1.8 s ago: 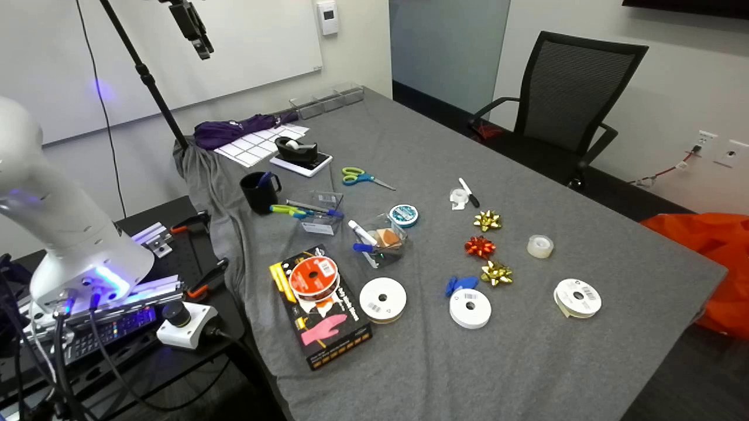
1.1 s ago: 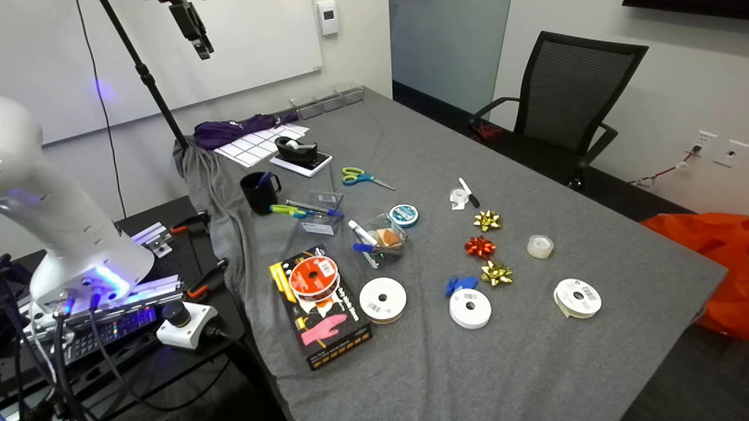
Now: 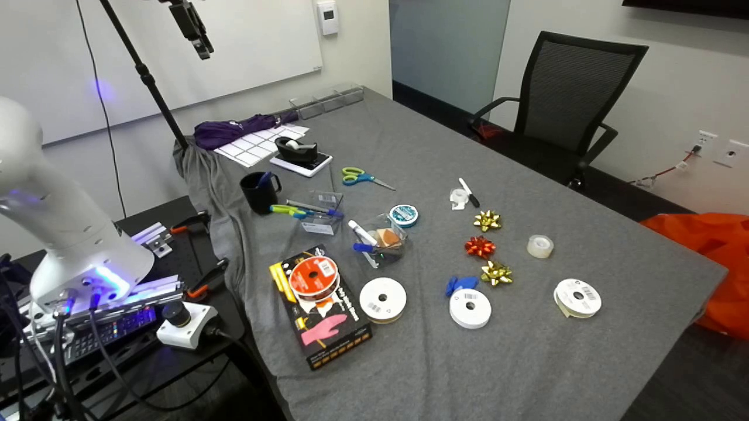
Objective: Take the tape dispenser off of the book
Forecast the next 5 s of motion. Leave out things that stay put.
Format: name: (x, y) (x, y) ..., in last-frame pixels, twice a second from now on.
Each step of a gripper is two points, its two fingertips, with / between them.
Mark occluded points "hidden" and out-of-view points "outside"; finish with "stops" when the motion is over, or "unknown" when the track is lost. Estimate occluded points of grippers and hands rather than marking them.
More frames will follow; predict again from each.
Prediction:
gripper: (205, 57)/(209, 51) (205, 57)/(209, 51) (205, 57)/(209, 51) (204, 57)/(210, 51) (204, 57)/(209, 51) (178, 73)/(194, 61) (180, 77)/(199, 65) (181, 75)/(200, 62) (222, 76)/(240, 61) (265, 101)/(282, 84) (268, 118)/(289, 106)

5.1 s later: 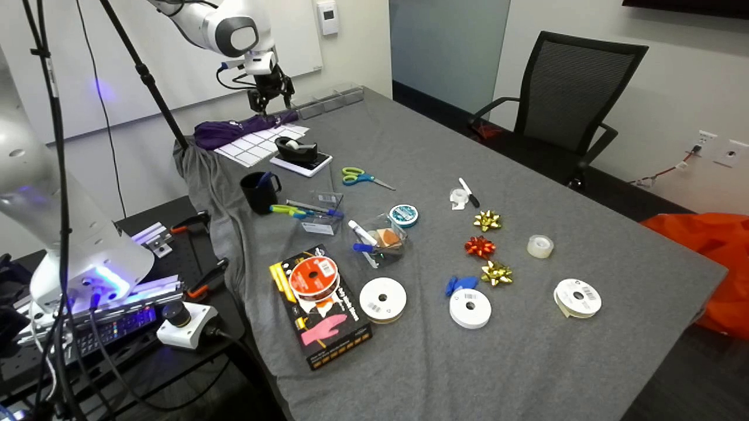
black tape dispenser: (296, 152) (296, 152) (296, 152) (296, 152) (296, 152) (297, 152) (304, 141) (323, 131) (351, 130) (367, 142) (373, 146)
gripper: (266, 119)/(287, 108) (266, 120)/(286, 109) (273, 138)/(293, 128) (276, 149)/(295, 138) (279, 154)/(297, 144) (285, 158)/(297, 151) (288, 155)/(300, 148) (311, 132)/(325, 124) (345, 135)/(360, 129) (360, 144)/(376, 139) (359, 141)/(382, 137)

